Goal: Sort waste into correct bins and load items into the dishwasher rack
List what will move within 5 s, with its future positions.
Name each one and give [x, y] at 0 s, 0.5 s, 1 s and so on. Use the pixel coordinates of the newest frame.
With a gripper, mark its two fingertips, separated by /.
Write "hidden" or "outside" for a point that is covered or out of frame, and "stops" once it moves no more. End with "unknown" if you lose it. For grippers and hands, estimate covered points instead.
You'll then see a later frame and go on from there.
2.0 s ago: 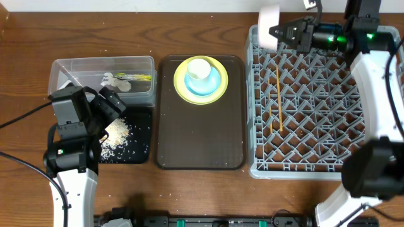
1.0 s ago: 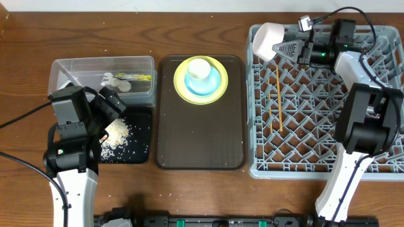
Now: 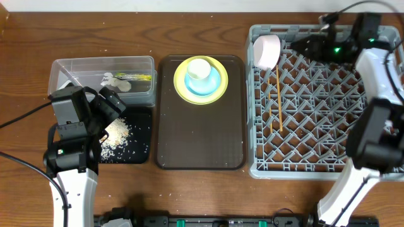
white cup: [199, 71] [199, 71] [199, 71] hidden hidden hidden hidden hidden hidden [251, 79] [250, 84]
robot's right gripper: [293, 44]/[299, 47] [255, 50]/[263, 48] [197, 78]/[205, 72] [185, 80]/[191, 73] [190, 80]/[195, 74] [197, 80]/[200, 77] [199, 80]/[199, 80] [215, 62]/[215, 62] [254, 66]/[254, 66] [253, 78]/[253, 78] [257, 80]/[257, 80]

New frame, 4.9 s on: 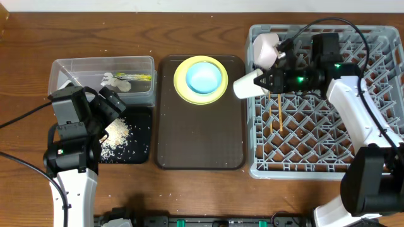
white cup: [250, 84] [249, 83] [255, 78] [261, 73] [263, 70] [262, 69] [263, 70] [265, 73] [266, 79] [266, 86] [266, 92]
robot's right gripper: [255, 81]/[255, 81] [257, 81]/[257, 81] [263, 81]/[263, 81] [266, 82]/[266, 82] [265, 83]/[265, 83] [265, 79]/[265, 79] [259, 82]/[259, 82] [264, 89]/[264, 89] [266, 95]/[274, 95] [283, 84]/[293, 82] [262, 89]/[270, 86]

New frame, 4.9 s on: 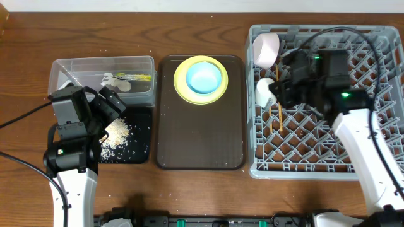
light blue bowl: [203, 78] [203, 78] [203, 78] [203, 78] [204, 79] [205, 82] [206, 94] stops
yellow plate: [201, 80] [201, 80] [201, 80] [201, 80] [201, 81] [202, 85] [203, 97] stops
robot's right gripper: [269, 87]/[277, 84] [224, 98]/[231, 92] [190, 106]/[195, 100] [186, 107]/[191, 99] [190, 107]/[196, 99] [189, 113]/[195, 106] [187, 128]/[193, 121] [195, 114]/[202, 108] [215, 90]/[222, 86] [197, 93]/[201, 90] [198, 103]/[203, 99]

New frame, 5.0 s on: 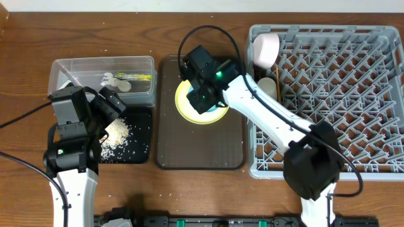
light blue bowl: [205, 95] [205, 95] [205, 95] [205, 95] [205, 95] [205, 95] [205, 95] [206, 96] [213, 91] [241, 76] [272, 63]
robot's right gripper: [198, 103]/[203, 99] [189, 107]/[194, 103] [190, 108]/[195, 105] [196, 111]/[198, 109] [197, 111]/[199, 109] [197, 112]/[200, 109] [198, 111]/[200, 109] [199, 110]/[199, 110] [195, 108]/[195, 108] [234, 80]/[234, 80] [276, 62]/[276, 62]

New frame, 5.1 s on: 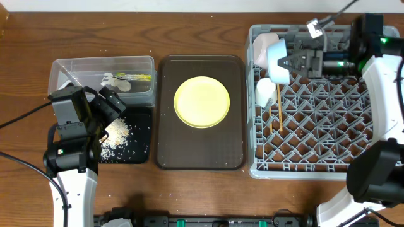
light blue bowl: [278, 62] [270, 89] [265, 110] [271, 117] [273, 116] [275, 114] [276, 115] [276, 123] stops
robot's right gripper: [279, 63]/[279, 63] [275, 85]/[275, 85] [271, 106]/[271, 106] [279, 114]/[279, 114] [288, 115]/[288, 115] [289, 117]/[289, 117] [289, 116]/[289, 116] [290, 114]/[290, 115] [303, 96]/[303, 96] [262, 78]/[265, 77] [198, 98]/[204, 94]

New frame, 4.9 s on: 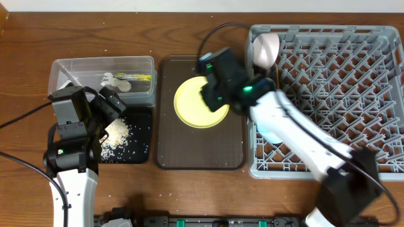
yellow plate: [201, 102] [198, 109] [195, 115] [193, 119] [191, 123] stops
robot's right gripper: [204, 93]/[210, 89] [191, 118]/[197, 113] [179, 141]/[184, 136] [183, 125]/[189, 121] [206, 102]/[214, 97] [209, 103]/[217, 98] [211, 106]/[218, 101] [212, 110]/[219, 106] [213, 115]/[218, 111] [213, 115]/[216, 113] [213, 111]/[213, 111]

